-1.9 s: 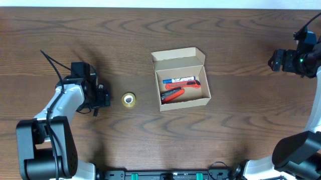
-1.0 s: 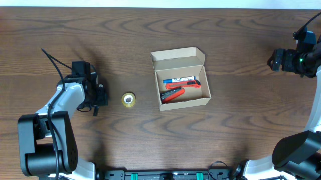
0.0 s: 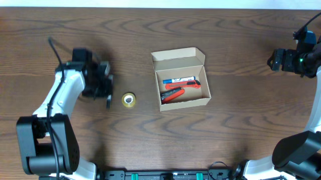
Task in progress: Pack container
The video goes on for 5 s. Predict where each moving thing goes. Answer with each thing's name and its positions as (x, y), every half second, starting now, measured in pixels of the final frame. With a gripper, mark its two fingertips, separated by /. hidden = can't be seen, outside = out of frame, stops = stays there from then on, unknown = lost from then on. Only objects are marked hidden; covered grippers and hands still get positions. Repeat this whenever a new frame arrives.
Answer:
black-capped white marker: (110, 91) (143, 51) hidden (176, 84) (177, 91) stops
robot's left gripper: (111, 90)/(112, 90) (148, 50)/(149, 51) (167, 69)/(168, 69) (182, 85)/(183, 86) (176, 90)/(176, 91) (173, 88)/(175, 94) (170, 86)/(174, 98) (142, 50)/(158, 72) (75, 45)/(100, 47) (99, 83)/(120, 85) (103, 92)/(125, 93)
robot's right gripper: (268, 63)/(296, 69) (269, 63)/(298, 69) (298, 65)/outside (300, 65)/outside (299, 65)/outside (298, 65)/outside (298, 65)/outside (298, 64)/outside (298, 64)/outside (297, 64)/outside (294, 64)/(320, 78)

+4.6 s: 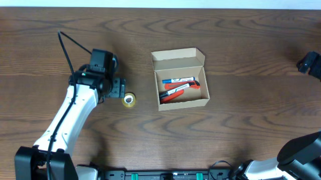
yellowish tape roll: (129, 100) (129, 100) (129, 100) (129, 100) (129, 100) (128, 102) (125, 101) (132, 100) (157, 86) (176, 85) (180, 91)
robot's left gripper: (100, 88)/(121, 89) (105, 93)/(126, 94) (107, 95)/(127, 96) (106, 99)/(127, 100) (108, 100)/(128, 101) (109, 102)/(128, 102) (120, 101)/(123, 101) (126, 98)/(127, 98) (155, 70)/(156, 71) (179, 80)/(180, 81) (179, 85)/(179, 86)

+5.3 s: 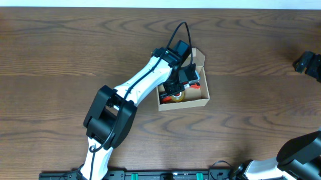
robot's left gripper: (176, 90)/(177, 91) (172, 85)/(176, 96) (163, 60)/(174, 80) (96, 33)/(97, 33) (95, 41)/(95, 41) (126, 62)/(126, 62) (137, 73)/(138, 73) (145, 74)/(146, 74) (146, 78)/(146, 78) (150, 72)/(150, 72) (150, 70)/(150, 70)
robot's right gripper: (293, 64)/(319, 77) (293, 64)/(319, 77) (294, 63)/(304, 67) (278, 31)/(278, 31) (241, 43)/(241, 43) (222, 52)/(222, 52) (213, 60)/(213, 60) (203, 70)/(203, 70) (201, 72)/(201, 72) (193, 67)/(193, 67) (193, 63)/(193, 63)

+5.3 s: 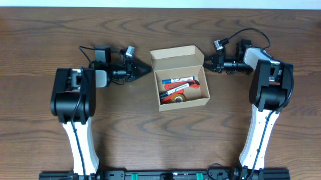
cardboard box with lid: (180, 78) (181, 73) (181, 72) (181, 72) (181, 75) (181, 84) (181, 87) (180, 91) stops
robot's left gripper: (151, 71)/(151, 71) (157, 61)/(157, 61) (157, 61)/(157, 61) (157, 58)/(157, 58) (160, 55)/(160, 55) (164, 55)/(164, 55) (161, 67)/(161, 67) (159, 55)/(157, 74) (102, 10)/(107, 32) outside (25, 9)/(55, 3)
robot's right gripper: (193, 62)/(193, 62) (191, 62)/(191, 62) (193, 64)/(193, 64) (198, 64)/(198, 64) (201, 66)/(201, 66) (204, 68)/(204, 68) (206, 71)/(206, 71) (194, 75)/(201, 69) (186, 84)/(193, 73) (183, 85)/(190, 74) (197, 73)/(197, 72)

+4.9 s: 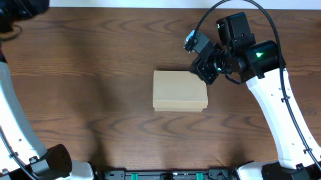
robot's left gripper: outside (28, 26)/(63, 25) (42, 34)/(76, 36) (51, 37)/(84, 40) (53, 37)/(85, 40) (60, 39)/(91, 45) (84, 76)/(109, 83) (79, 103)/(106, 106) (67, 95)/(96, 93) (78, 102)/(106, 104) (79, 103)/(107, 106)
robot's right gripper: (193, 74)/(197, 71) (185, 82)/(185, 82) (179, 86)/(179, 86) (183, 90)/(183, 90) (185, 92)/(185, 92) (187, 69)/(187, 69) (227, 59)/(227, 59) (235, 84)/(237, 84) (232, 101)/(237, 100) (234, 105)/(239, 104) (229, 115)/(243, 113)

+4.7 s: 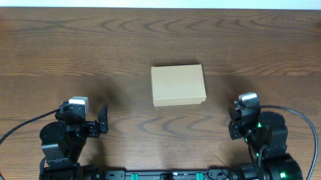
robot's left gripper: (78, 102)/(106, 105) (80, 105)/(107, 108) (85, 120)/(111, 122) (86, 123)/(111, 125) (86, 123)/(111, 125) (86, 123)/(111, 125) (86, 123)/(111, 125) (86, 123)/(111, 125) (86, 123)/(111, 125) (86, 123)/(111, 125) (83, 119)/(109, 122)
robot's right gripper: (234, 111)/(239, 110) (221, 117)/(249, 111) (220, 117)/(247, 113) (223, 103)/(253, 98) (224, 97)/(253, 93) (221, 101)/(249, 98) stops

